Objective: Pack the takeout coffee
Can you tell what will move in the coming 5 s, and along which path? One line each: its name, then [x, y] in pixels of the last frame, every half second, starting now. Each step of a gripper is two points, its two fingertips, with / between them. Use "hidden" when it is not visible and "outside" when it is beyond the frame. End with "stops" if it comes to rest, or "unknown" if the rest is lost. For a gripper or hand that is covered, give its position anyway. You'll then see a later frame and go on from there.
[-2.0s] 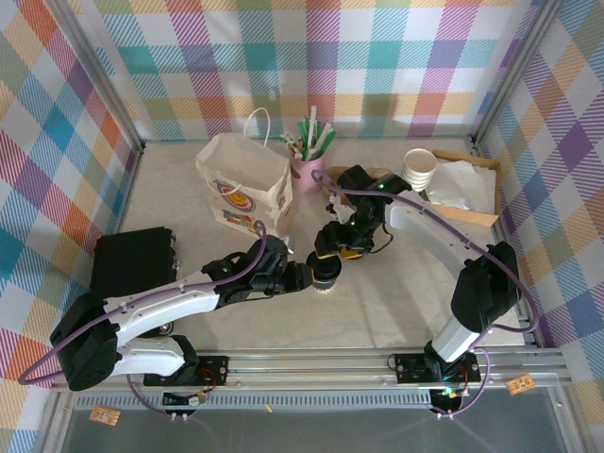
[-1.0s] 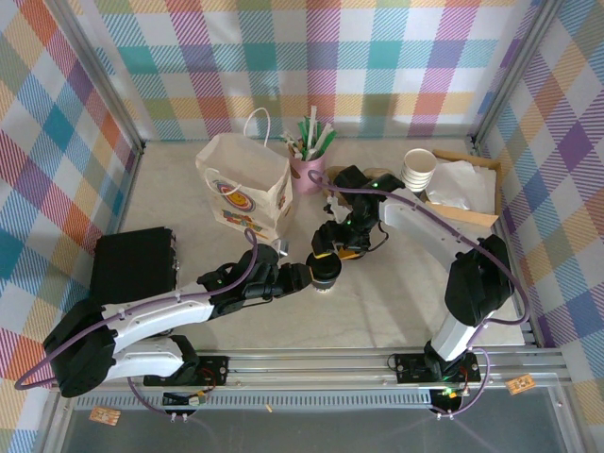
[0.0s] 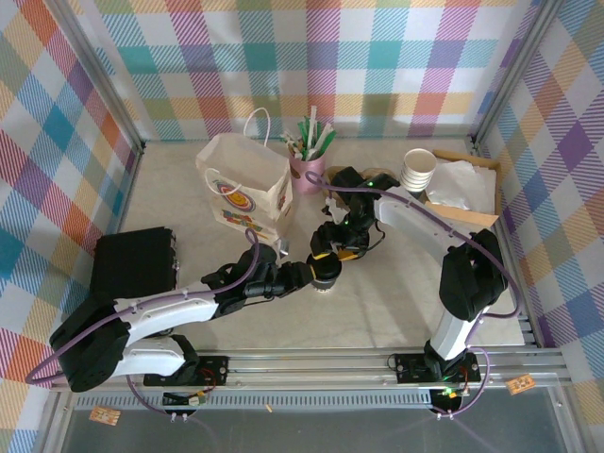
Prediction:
robot's left gripper: [307, 277]/[314, 274] [308, 278]/[314, 274] [308, 279]/[313, 276] [310, 280]/[315, 277] [309, 282]/[313, 278] [300, 282]/[306, 279] [289, 283]/[296, 280] [292, 250]/[300, 247] [302, 256]/[312, 253] [307, 259]/[318, 256] [307, 267]/[317, 264]
robot's right gripper: [316, 258]/[337, 258] [317, 259]/[338, 259] [315, 263]/[337, 260] [316, 267]/[338, 261] [315, 269]/[337, 261] [312, 269]/[334, 261] [309, 266]/[333, 258] [319, 262]/[335, 258] [335, 272]/[348, 271] [338, 270]/[350, 269] [340, 264]/[354, 263]

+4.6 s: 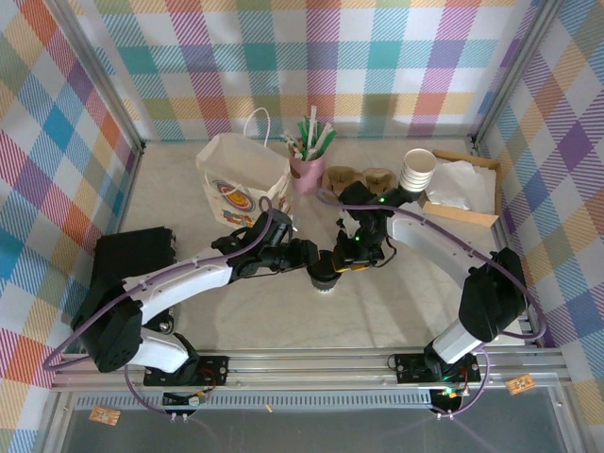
robot's left gripper: [307, 260]/[318, 257] [308, 270]/[318, 267] [299, 273]/[310, 270] [299, 278]/[309, 276] [302, 276]/[310, 274] [303, 277]/[310, 275] [305, 278]/[311, 276] [307, 280]/[312, 277] [300, 280]/[307, 277] [302, 273]/[311, 270] [300, 286]/[307, 283]
robot's right gripper: [339, 269]/[351, 268] [341, 264]/[355, 263] [341, 263]/[355, 262] [340, 262]/[353, 262] [327, 256]/[339, 256] [320, 260]/[333, 260] [320, 260]/[333, 260] [320, 260]/[333, 261] [320, 259]/[333, 258] [325, 253]/[336, 252] [347, 269]/[353, 269]

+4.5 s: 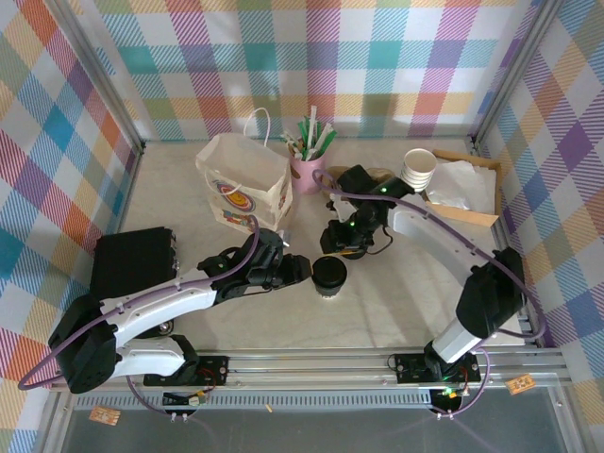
robot's left gripper: [302, 273]/[311, 270] [300, 286]/[308, 283] [306, 283]/[313, 280] [310, 282]/[317, 278] [312, 283]/[319, 279] [313, 283]/[319, 280] [312, 281]/[320, 279] [312, 281]/[321, 279] [305, 275]/[316, 273] [257, 216]/[279, 218] [258, 185]/[284, 189]
robot's right gripper: [325, 253]/[336, 252] [347, 269]/[353, 269] [346, 266]/[353, 266] [346, 266]/[354, 266] [347, 266]/[354, 266] [347, 266]/[354, 266] [346, 259]/[355, 259] [344, 255]/[355, 255] [336, 263]/[357, 256] [328, 270]/[356, 252] [331, 272]/[361, 254]

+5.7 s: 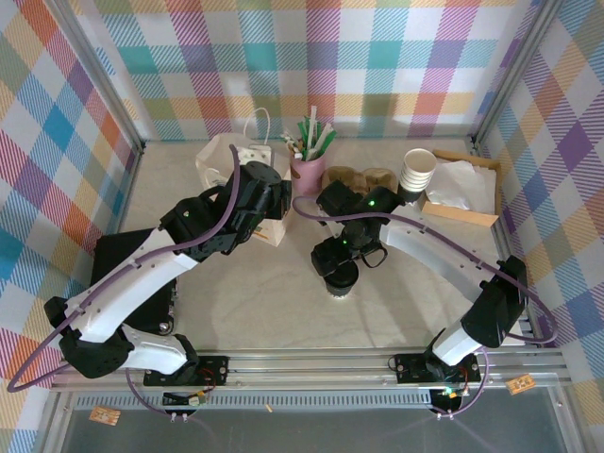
black lidded coffee cup: [341, 278] [341, 278] [341, 278] [341, 278] [340, 278] [339, 278] [339, 278] [339, 278] [339, 278] [337, 278] [356, 275]
robot's left gripper: [254, 181]/[280, 183] [243, 187]/[269, 189] [224, 194]/[250, 195] [210, 205]/[235, 205] [210, 215]/[234, 214] [214, 218]/[238, 217] [220, 217]/[244, 217] [225, 218]/[248, 218] stops
robot's right gripper: [324, 268]/[356, 252] [325, 267]/[357, 251] [320, 266]/[352, 248] [322, 273]/[351, 253] [325, 284]/[354, 267] [325, 280]/[352, 265] [327, 281]/[352, 268] [326, 281]/[353, 268] [325, 280]/[353, 267] [326, 276]/[350, 266] [331, 275]/[353, 266]

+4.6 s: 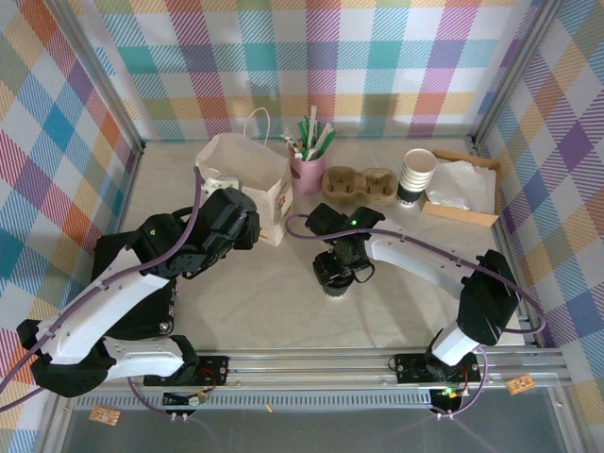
black lidded coffee cup: [337, 277] [361, 274] [385, 271] [430, 260] [466, 253] [464, 256] [465, 257] [475, 259] [480, 259] stops
robot's left gripper: [226, 219]/[249, 219] [229, 216]/[251, 218] [248, 201]/[270, 205] [274, 188]/[295, 194] [294, 181]/[314, 188] [294, 180]/[314, 188] [287, 181]/[307, 188] [281, 181]/[302, 188] stops
robot's right gripper: [327, 276]/[349, 266] [335, 272]/[357, 264] [376, 267]/[401, 266] [428, 250]/[454, 257] [461, 238]/[484, 249] [458, 242]/[480, 253] [461, 244]/[483, 255] [471, 245]/[493, 257] [476, 245]/[498, 258] [472, 243]/[503, 261] [476, 236]/[509, 255]

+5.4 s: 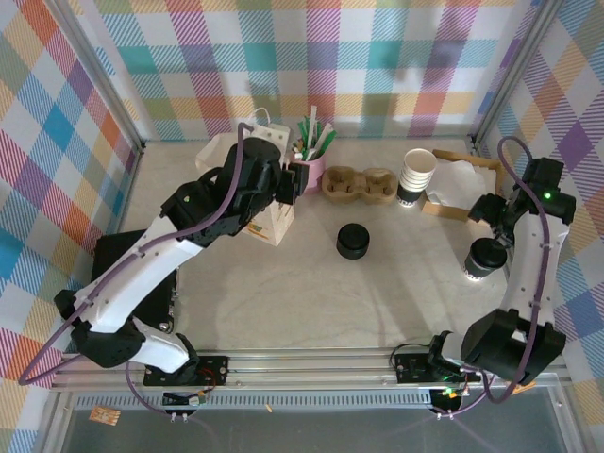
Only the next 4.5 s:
robot's left gripper: [277, 161]/[299, 166] [242, 138]/[264, 135] [221, 162]/[242, 155] [182, 153]/[206, 148] [181, 168]/[205, 163] [179, 171]/[203, 166] stops
robot's right gripper: [477, 217]/[506, 235] [405, 179]/[433, 176] [361, 162]/[383, 161] [345, 178]/[365, 178] [348, 181]/[366, 182] [349, 181]/[367, 181] [353, 184]/[369, 184] stops

